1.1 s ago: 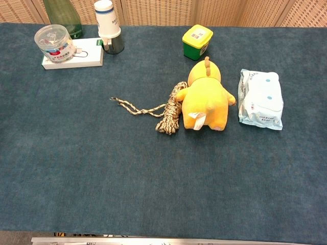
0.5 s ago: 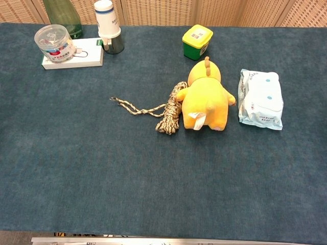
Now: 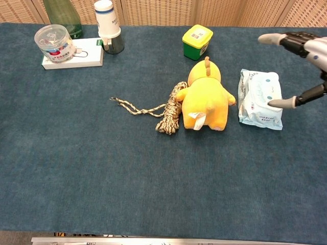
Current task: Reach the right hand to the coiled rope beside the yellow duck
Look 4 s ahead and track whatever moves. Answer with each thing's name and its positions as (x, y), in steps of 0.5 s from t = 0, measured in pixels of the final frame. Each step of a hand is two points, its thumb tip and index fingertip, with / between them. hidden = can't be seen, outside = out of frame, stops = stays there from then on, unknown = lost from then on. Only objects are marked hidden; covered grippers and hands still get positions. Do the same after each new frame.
right robot hand: (269, 104)/(259, 39) (213, 101)/(198, 57) (189, 120)/(174, 82) (189, 133)/(174, 95) (182, 143)/(165, 104) (183, 142)/(164, 99) (188, 147)/(169, 105) (186, 159)/(163, 114) (184, 158)/(159, 110)

